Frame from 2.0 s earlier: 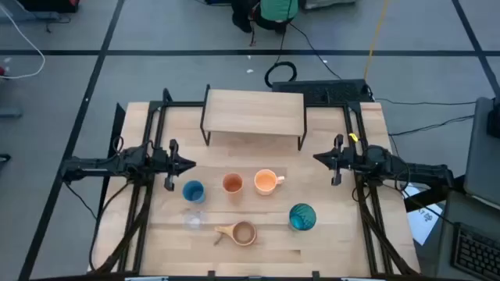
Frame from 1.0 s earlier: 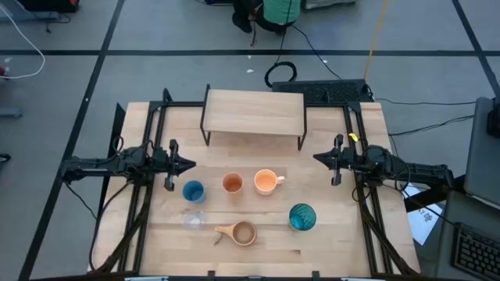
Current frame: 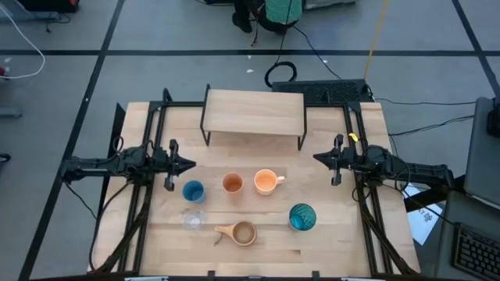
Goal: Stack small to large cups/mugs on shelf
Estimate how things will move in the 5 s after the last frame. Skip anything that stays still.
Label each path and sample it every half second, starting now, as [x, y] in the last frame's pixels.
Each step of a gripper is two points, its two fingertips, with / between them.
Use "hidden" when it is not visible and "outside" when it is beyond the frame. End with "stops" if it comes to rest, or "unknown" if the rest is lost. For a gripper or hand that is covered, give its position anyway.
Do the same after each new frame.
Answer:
robot's left gripper: [196, 164]/[196, 166] [196, 164]/[196, 166] [196, 163]/[196, 165] [196, 160]/[196, 162] [190, 154]/[190, 154] [183, 141]/[183, 141] [178, 130]/[178, 130] [184, 130]/[184, 132] [186, 130]/[186, 131] [189, 132]/[189, 133] [198, 146]/[198, 147]
robot's right gripper: [312, 158]/[312, 158] [312, 158]/[312, 158] [312, 158]/[312, 158] [312, 158]/[312, 158] [312, 157]/[312, 157] [312, 157]/[312, 157] [312, 157]/[312, 157] [315, 153]/[315, 153] [324, 140]/[324, 140] [317, 128]/[317, 128] [313, 131]/[313, 131]

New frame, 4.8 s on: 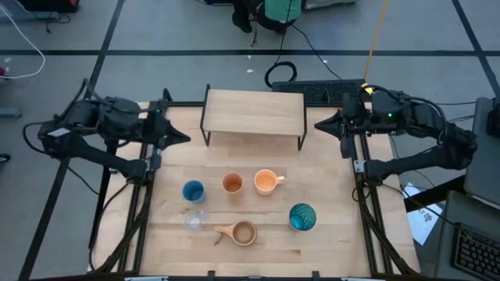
teal textured glass tumbler: [302, 218] [302, 218] [302, 218] [302, 218] [302, 218] [302, 218] [302, 218] [301, 218] [300, 218] [295, 208] [267, 162]
robot's left gripper: [193, 140]/[193, 141] [211, 161]/[211, 163] [240, 192]/[239, 193] [268, 205]/[264, 212] [289, 216]/[281, 226] [299, 224]/[290, 233] [297, 219]/[289, 227] [294, 220]/[286, 227] [292, 224]/[291, 224] [287, 217]/[287, 217] [262, 171]/[262, 171]
robot's right gripper: [314, 126]/[314, 126] [308, 144]/[308, 144] [300, 170]/[300, 170] [304, 181]/[304, 181] [307, 183]/[307, 183] [311, 181]/[311, 181] [312, 182]/[312, 182] [312, 182]/[312, 182] [312, 182]/[312, 182] [312, 180]/[312, 180] [311, 178]/[311, 178]

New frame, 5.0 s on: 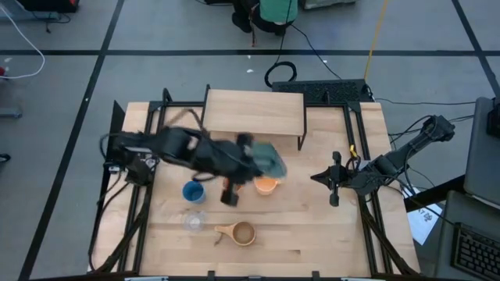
teal textured glass tumbler: [267, 162] [254, 142] [243, 134] [237, 146] [230, 158] [232, 167] [247, 190] [250, 201] [250, 204] stops
robot's left gripper: [262, 171]/[262, 171] [239, 136]/[239, 136] [240, 146]/[240, 147] [222, 163]/[222, 164] [208, 175]/[208, 175] [222, 177]/[221, 177] [240, 199]/[240, 199] [239, 208]/[239, 208] stops
robot's right gripper: [311, 178]/[311, 178] [311, 178]/[311, 178] [311, 178]/[311, 178] [311, 178]/[311, 178] [311, 178]/[311, 178] [303, 177]/[303, 177] [277, 181]/[276, 180] [262, 212]/[259, 203] stops

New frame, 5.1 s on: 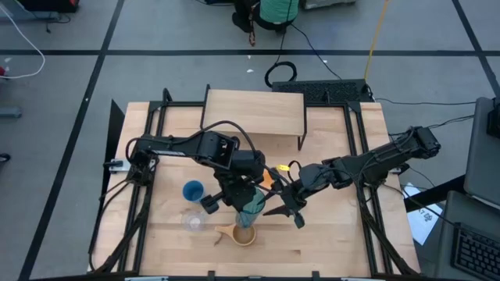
teal textured glass tumbler: [249, 208] [249, 208] [250, 208] [253, 204] [257, 199] [259, 194] [253, 202] [246, 220] [249, 218] [252, 202] [260, 184]
robot's left gripper: [240, 211]/[240, 211] [240, 210]/[240, 211] [242, 208]/[240, 210] [246, 204]/[243, 206] [251, 201]/[247, 204] [247, 199]/[247, 200] [238, 204]/[238, 204] [235, 216]/[235, 216] [235, 218]/[234, 219] [242, 204]/[242, 204] [256, 192]/[256, 192]
robot's right gripper: [263, 214]/[258, 205] [261, 211]/[259, 207] [260, 210]/[260, 210] [261, 207]/[261, 207] [263, 206]/[263, 206] [267, 212]/[262, 204] [274, 207]/[269, 197] [276, 202]/[270, 189] [268, 210]/[262, 202] [268, 203]/[263, 192] [284, 193]/[286, 174]

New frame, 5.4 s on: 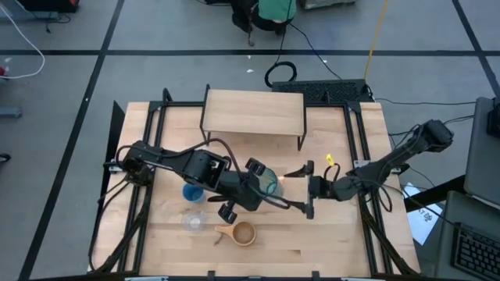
teal textured glass tumbler: [266, 183] [274, 186] [275, 183] [289, 177] [302, 170] [316, 163] [315, 160] stops
robot's left gripper: [259, 196]/[259, 196] [264, 198]/[264, 198] [267, 193]/[265, 198] [263, 154]/[262, 168] [273, 155]/[276, 168] [292, 164]/[295, 183] [298, 159]/[300, 186] [302, 154]/[305, 179] [303, 154]/[305, 179] stops
robot's right gripper: [282, 200]/[283, 177] [276, 200]/[275, 178] [276, 197]/[275, 179] [290, 187]/[290, 168] [299, 174]/[300, 155] [300, 180]/[299, 160] [299, 176]/[299, 157] [297, 174]/[297, 155] [294, 173]/[295, 155] stops

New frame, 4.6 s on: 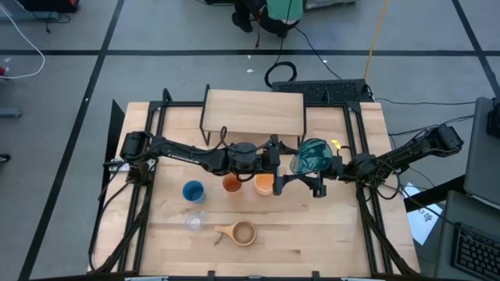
teal textured glass tumbler: [311, 158] [311, 162] [312, 162] [310, 161] [310, 158] [309, 159] [309, 156] [308, 157] [308, 155] [308, 153] [305, 147]
robot's left gripper: [303, 155]/[305, 175] [304, 158]/[305, 179] [304, 157]/[305, 178] [302, 154]/[303, 175] [301, 152]/[303, 173] [301, 153]/[302, 174] [301, 152]/[303, 172] [301, 153]/[303, 173] [300, 151]/[303, 172] [299, 146]/[303, 170] [278, 137]/[286, 157]
robot's right gripper: [293, 173]/[294, 154] [293, 176]/[293, 153] [295, 176]/[297, 154] [314, 185]/[316, 166] [331, 185]/[331, 160] [344, 177]/[338, 148] [321, 187]/[315, 158] [313, 180]/[310, 158] [312, 171]/[311, 166] [311, 167]/[311, 166] [309, 159]/[309, 159]

